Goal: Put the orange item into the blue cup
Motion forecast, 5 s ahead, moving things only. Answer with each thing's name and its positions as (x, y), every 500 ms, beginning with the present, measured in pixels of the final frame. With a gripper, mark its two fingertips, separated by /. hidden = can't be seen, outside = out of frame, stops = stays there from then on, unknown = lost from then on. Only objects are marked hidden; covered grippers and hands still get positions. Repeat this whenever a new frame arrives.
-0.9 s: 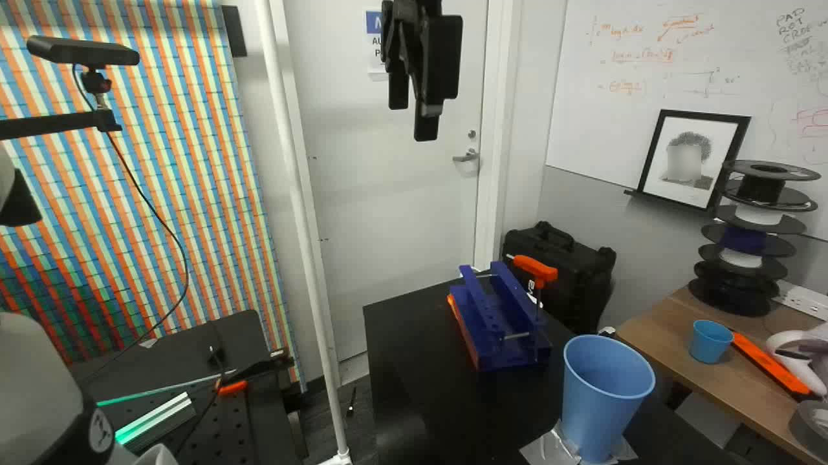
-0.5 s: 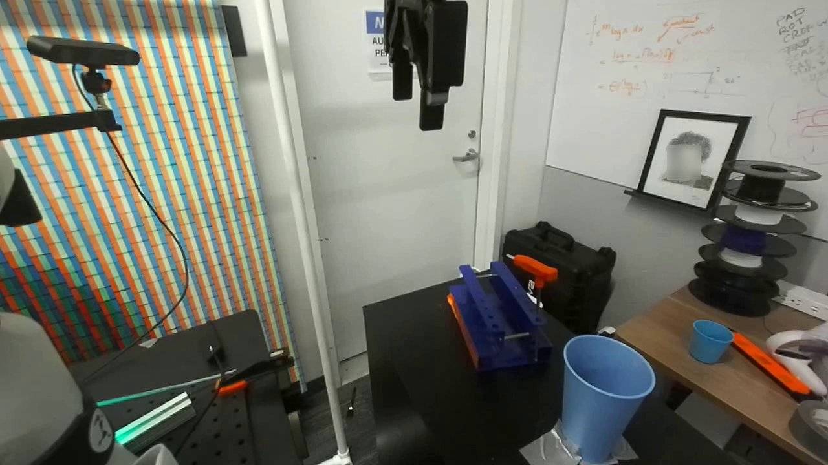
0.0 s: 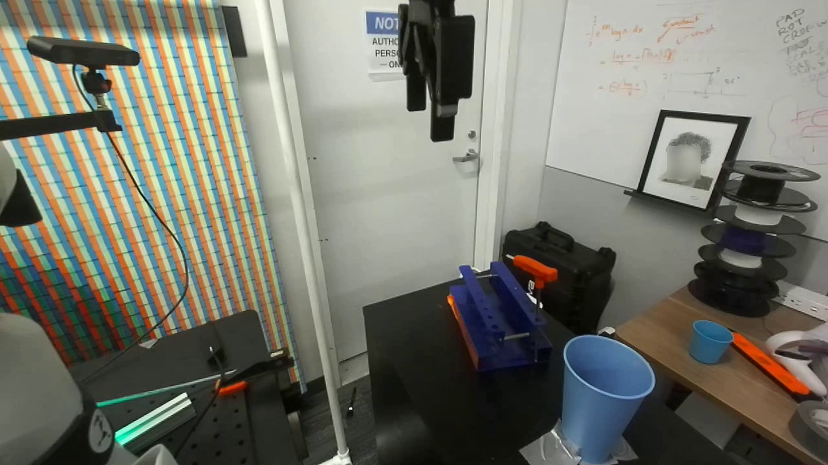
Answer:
orange T-handle hex key: (534, 282) (534, 282) (534, 282) (534, 282) (534, 279) (532, 258) (544, 236) (569, 212) (594, 221) (600, 297) (577, 336)
gripper: (443, 141)/(419, 114) (487, 217)/(476, 187) (535, 257)/(532, 224) (538, 285)/(539, 253) (540, 289)/(540, 272) (542, 275)/(542, 268) (517, 219)/(515, 213) (547, 177)/(546, 171) (605, 229)/(602, 220) (619, 312)/(616, 300) (590, 342)/(587, 321)

